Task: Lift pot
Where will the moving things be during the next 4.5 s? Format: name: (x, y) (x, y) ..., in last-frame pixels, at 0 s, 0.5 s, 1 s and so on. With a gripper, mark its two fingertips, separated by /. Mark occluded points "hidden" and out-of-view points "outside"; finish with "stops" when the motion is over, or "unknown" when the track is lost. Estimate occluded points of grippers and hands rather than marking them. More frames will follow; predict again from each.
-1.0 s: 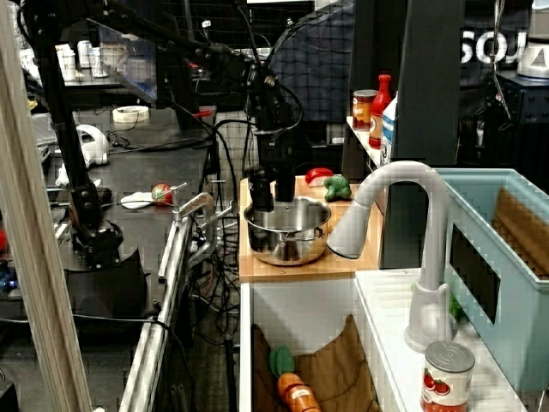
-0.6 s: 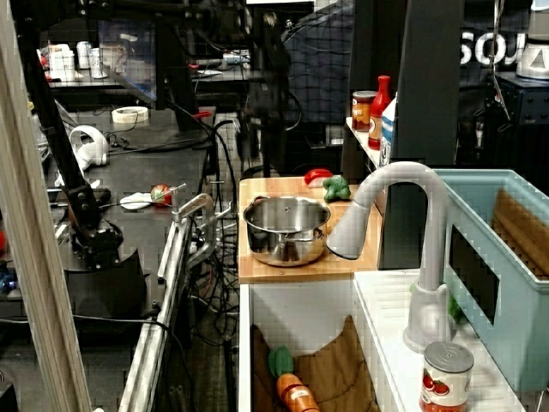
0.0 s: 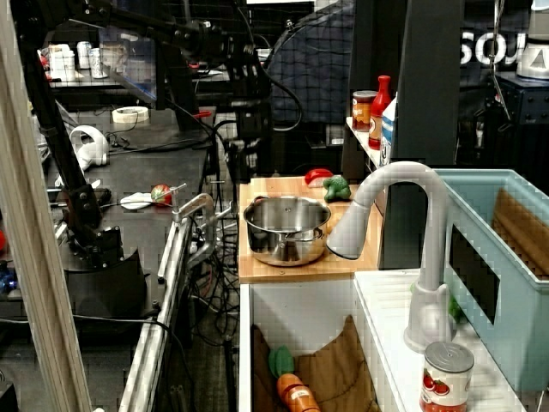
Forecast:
steel pot: (287, 230) (287, 230) (287, 230) (287, 230) (287, 230) (287, 230) (287, 230) (285, 214) (294, 210) (301, 205)
black gripper: (244, 182)/(261, 171) (237, 193)/(263, 184) (228, 190)/(260, 188) (233, 189)/(268, 188) (234, 206)/(269, 203) (235, 219)/(270, 213) (232, 233)/(265, 224) (244, 249)/(263, 238) (260, 239)/(270, 232) (269, 226)/(278, 221)

